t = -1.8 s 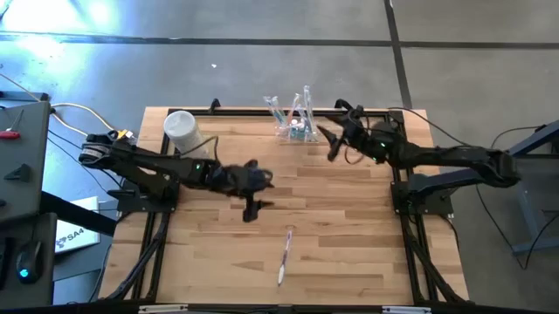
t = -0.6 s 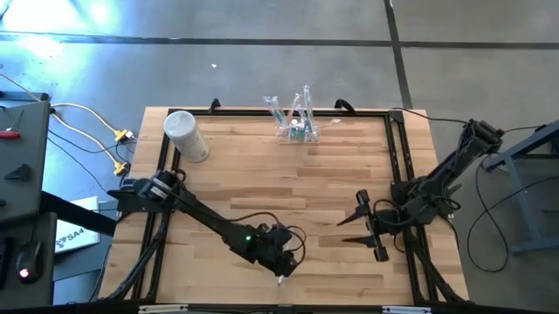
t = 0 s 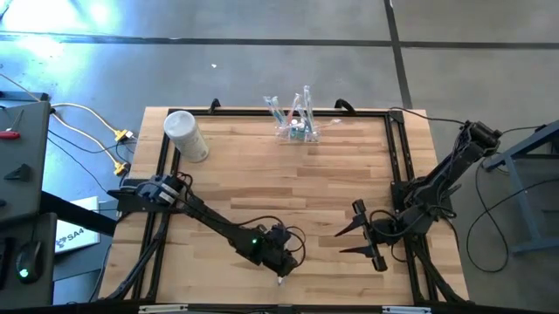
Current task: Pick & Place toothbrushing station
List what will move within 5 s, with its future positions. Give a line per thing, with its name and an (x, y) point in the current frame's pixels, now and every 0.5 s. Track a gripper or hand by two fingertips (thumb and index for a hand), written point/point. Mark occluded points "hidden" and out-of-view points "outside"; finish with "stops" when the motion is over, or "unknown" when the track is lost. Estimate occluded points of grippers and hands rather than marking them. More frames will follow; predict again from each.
wrapped pink and white toothbrush: (285, 257) hidden (283, 210) (276, 146) (277, 124) (279, 117) (280, 112) (284, 111) (288, 114) stops
robot's left gripper: (274, 242)/(283, 251) (278, 238)/(278, 239) (273, 200)/(273, 200) (285, 160)/(285, 160) (283, 124)/(283, 124) (281, 104)/(281, 104) (283, 104)/(283, 104) (282, 106)/(282, 106) (285, 116)/(285, 116) (284, 114)/(285, 117) (285, 109)/(288, 119)
robot's right gripper: (340, 251)/(335, 238) (336, 258)/(331, 244) (338, 253)/(336, 245) (337, 247)/(336, 242) (335, 227)/(336, 223) (339, 216)/(340, 212) stops

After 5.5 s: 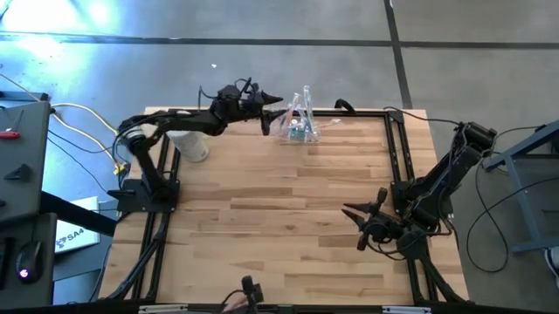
human hand: outside outside outside outside outside outside (15, 257)/(17, 276) (18, 249)/(17, 272) (13, 260)/(15, 278) (24, 250)/(40, 253) (21, 250)/(39, 253)
robot's left gripper: (284, 100)/(287, 111) (259, 113)/(260, 122) (241, 149)/(241, 149) (225, 172)/(225, 172) (222, 182)/(222, 182) (221, 190)/(221, 190) (221, 191)/(221, 191) (220, 200)/(220, 200) (220, 200)/(220, 200) (221, 199)/(221, 199) (222, 194)/(222, 195)
robot's right gripper: (341, 210)/(343, 206) (345, 197)/(346, 192) (336, 178)/(336, 178) (337, 180)/(337, 180) (338, 183)/(338, 183) stops

